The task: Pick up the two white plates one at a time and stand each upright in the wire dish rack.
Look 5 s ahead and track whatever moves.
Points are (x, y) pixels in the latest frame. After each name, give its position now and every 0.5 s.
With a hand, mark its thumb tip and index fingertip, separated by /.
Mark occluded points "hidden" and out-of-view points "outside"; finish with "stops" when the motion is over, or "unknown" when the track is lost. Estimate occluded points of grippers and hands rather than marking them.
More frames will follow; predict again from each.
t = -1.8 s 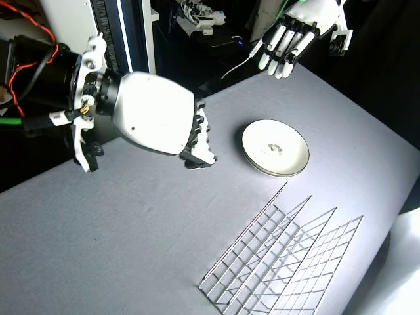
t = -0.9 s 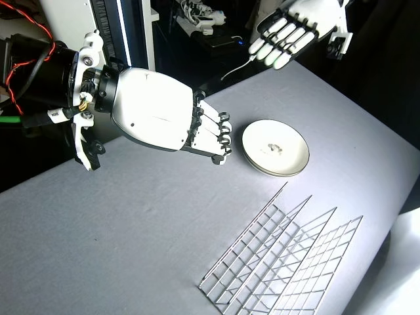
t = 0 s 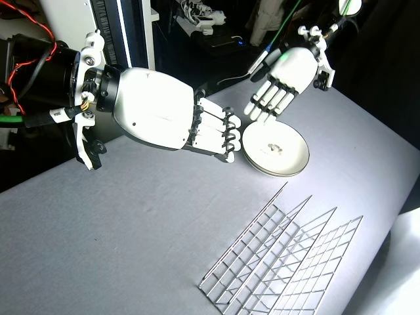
left robot hand: (175, 130)/(236, 123) (172, 127)/(238, 119) (171, 131)/(241, 108) (175, 139)/(246, 111) (177, 150)/(246, 125) (180, 159)/(246, 130) (186, 157)/(251, 130) (206, 164)/(262, 136) (225, 171)/(272, 143) (244, 177)/(282, 150) (247, 176)/(282, 151)
right robot hand: (253, 80)/(246, 113) (249, 83)/(241, 119) (259, 92)/(255, 126) (269, 98)/(268, 132) (272, 99)/(274, 135) (270, 100)/(272, 135) (259, 106)/(261, 142) (257, 107)/(261, 142) (255, 108)/(262, 142) stops

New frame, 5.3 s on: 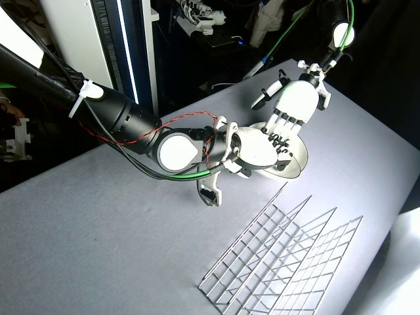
white plate: (270, 150) (270, 151) (270, 151) (273, 144) (277, 134) (282, 124) (287, 123) (293, 142) (304, 164) (317, 180) (312, 208)
left robot hand: (249, 175)/(282, 152) (253, 175)/(276, 151) (257, 167)/(273, 148) (262, 152)/(282, 137) (267, 135)/(291, 124) (272, 120)/(299, 112) (278, 114)/(306, 108) (285, 127)/(314, 123) (295, 146)/(325, 141) (306, 162)/(339, 158) (301, 190)/(333, 190)
right robot hand: (253, 108)/(262, 141) (255, 107)/(264, 139) (260, 105)/(269, 135) (274, 99)/(290, 136) (286, 95)/(305, 137) (298, 91)/(316, 134) (306, 90)/(324, 133) (307, 91)/(325, 133) (307, 94)/(326, 134) (307, 97)/(327, 136) (302, 100)/(320, 138)

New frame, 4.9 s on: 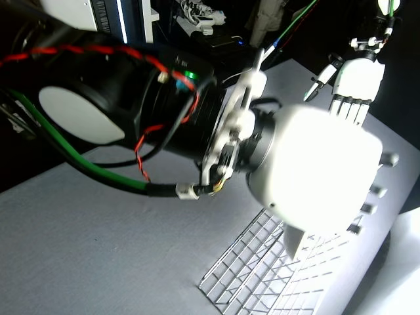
white plate: (312, 203) (311, 231) (307, 237) (303, 244) (302, 247) stops
white plate: hidden (275, 149) (275, 149) (275, 149) (275, 149) (275, 149) (276, 148) (288, 146) stops
left robot hand: (301, 184)/(333, 184) (301, 215)/(333, 217) (298, 222)/(329, 223) (295, 228)/(326, 229) (293, 212)/(338, 211) (292, 183)/(361, 176) (279, 144)/(374, 128) (250, 144)/(324, 97) (246, 158)/(298, 116) (260, 166)/(295, 136) (270, 170)/(298, 145)
right robot hand: (305, 100)/(325, 138) (288, 100)/(299, 138) (283, 101)/(294, 139) (278, 102)/(288, 140) (275, 103)/(285, 140) stops

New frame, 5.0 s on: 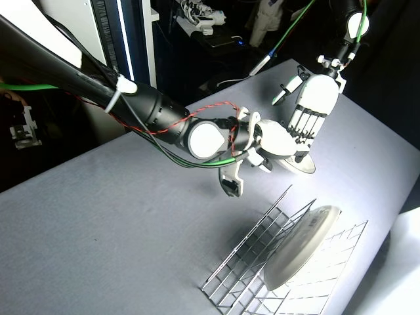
white plate: (287, 147) (287, 147) (288, 145) (284, 148) (284, 144) (289, 129) (290, 138) (289, 153) (286, 180) (279, 209) (272, 221)
left robot hand: (270, 170)/(298, 145) (272, 166)/(295, 145) (273, 160)/(293, 142) (271, 156)/(291, 142) (274, 146)/(296, 132) (278, 125)/(305, 113) (279, 129)/(307, 120) (279, 139)/(308, 134) (277, 162)/(307, 160) (270, 190)/(300, 191) (263, 202)/(294, 204)
right robot hand: (273, 104)/(283, 141) (273, 104)/(283, 141) (273, 104)/(283, 141) (282, 104)/(295, 142) (299, 103)/(319, 142) (301, 102)/(322, 140) (302, 102)/(322, 140) (301, 102)/(321, 140) stops

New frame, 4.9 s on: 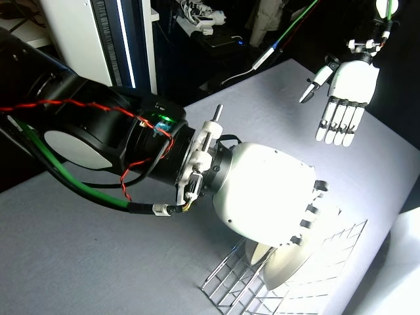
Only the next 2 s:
white plate: (273, 220) (269, 227) (267, 231) stops
left robot hand: (264, 201)/(294, 203) (260, 207)/(294, 209) (257, 209)/(298, 210) (263, 205)/(313, 202) (277, 199)/(336, 187)

